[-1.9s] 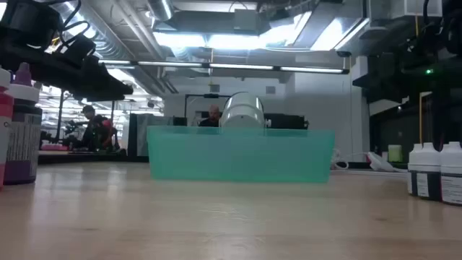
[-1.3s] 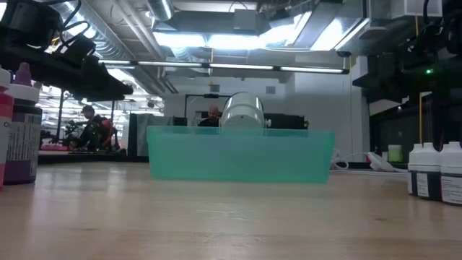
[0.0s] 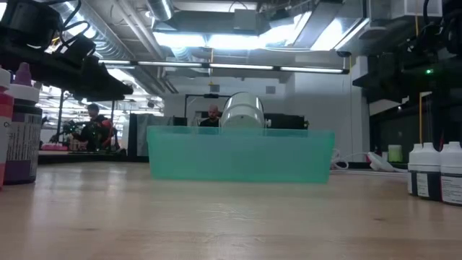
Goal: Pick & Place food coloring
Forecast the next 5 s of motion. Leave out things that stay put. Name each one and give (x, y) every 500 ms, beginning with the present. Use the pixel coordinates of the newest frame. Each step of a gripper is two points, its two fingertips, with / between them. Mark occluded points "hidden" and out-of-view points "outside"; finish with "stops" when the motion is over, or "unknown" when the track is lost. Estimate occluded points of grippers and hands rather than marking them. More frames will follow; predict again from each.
robot's right gripper: (356, 89)/(369, 98) (356, 89)/(369, 98) (356, 89)/(369, 98) (356, 89)/(369, 98) (356, 89)/(369, 98) (358, 71)/(370, 83) (355, 26)/(371, 36) (349, 14)/(371, 25) (350, 20)/(375, 30) (339, 32)/(361, 46) (340, 47)/(354, 72)

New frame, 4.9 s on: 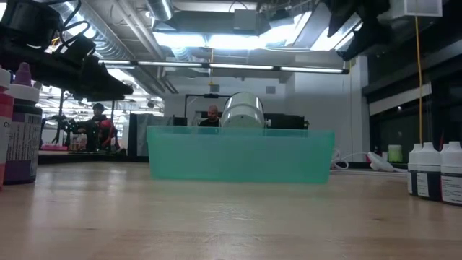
robot's right gripper: (334, 43)/(350, 67) (381, 55)/(380, 84) outside/(424, 104) outside/(459, 117) outside/(449, 125) outside outside outside outside outside outside

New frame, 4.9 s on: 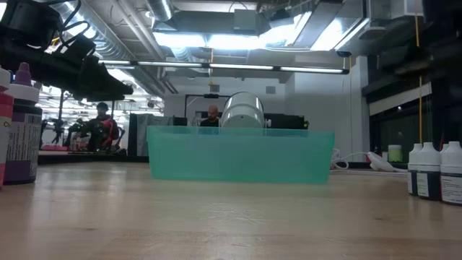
robot's right gripper: outside (454, 67)/(438, 71) (344, 63)/(340, 65) (297, 98)/(298, 98) (276, 130)/(279, 130) (277, 152)/(280, 151) (277, 156)/(282, 155) (276, 152)/(282, 151) (273, 124)/(285, 126) (341, 58)/(324, 71) outside/(409, 49)

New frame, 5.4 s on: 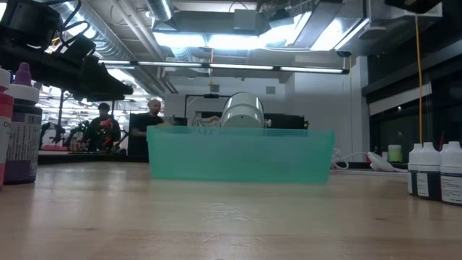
robot's right gripper: outside outside outside outside outside outside/(458, 167) outside outside outside outside (441, 50)/(430, 59)

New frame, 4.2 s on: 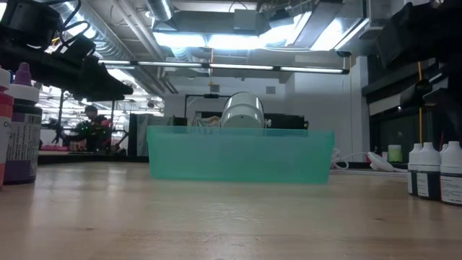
robot's right gripper: outside outside (388, 60)/(381, 66) (302, 102)/(303, 103) (279, 137)/(284, 137) (281, 156)/(286, 155) (278, 158)/(286, 157) (280, 157)/(289, 156) (281, 123)/(287, 125) (330, 64)/(315, 71) (423, 40)/(351, 50)

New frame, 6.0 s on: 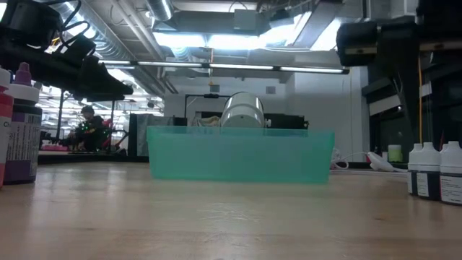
dark food coloring bottle with white cap: (455, 174) (456, 174) (459, 171) (449, 139) (380, 75) (296, 86) (272, 125) hidden hidden hidden hidden
robot's right gripper: outside/(411, 145) outside/(419, 180) outside/(444, 185) (457, 149)/(427, 145) (378, 65)/(364, 72) (281, 87)/(286, 91) (267, 124)/(275, 126) (284, 148)/(292, 148) (282, 158)/(289, 158) (278, 163)/(288, 164) (266, 146)/(289, 148)

